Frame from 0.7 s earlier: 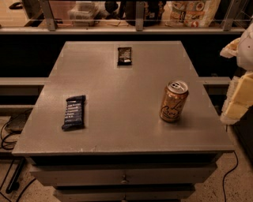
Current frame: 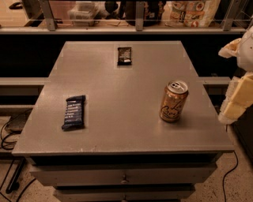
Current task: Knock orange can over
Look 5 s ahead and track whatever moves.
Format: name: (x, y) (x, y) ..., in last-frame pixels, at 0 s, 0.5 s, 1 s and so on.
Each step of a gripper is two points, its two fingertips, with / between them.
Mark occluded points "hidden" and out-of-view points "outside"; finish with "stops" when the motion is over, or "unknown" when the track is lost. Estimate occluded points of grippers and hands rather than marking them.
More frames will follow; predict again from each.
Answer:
orange soda can: (174, 101) (174, 101) (174, 101) (174, 101) (172, 102) (170, 103) (165, 100) (158, 97) (149, 95) (151, 96) (152, 94)
robot gripper: (221, 119)/(219, 53) (212, 117)/(213, 54) (199, 116)/(203, 57) (185, 121)/(191, 66) (174, 118)/(180, 74) (163, 110)/(169, 81) (154, 105)/(160, 81) (145, 102)/(150, 78) (135, 103)/(139, 79) (138, 107)/(140, 82) (139, 107)/(141, 82)

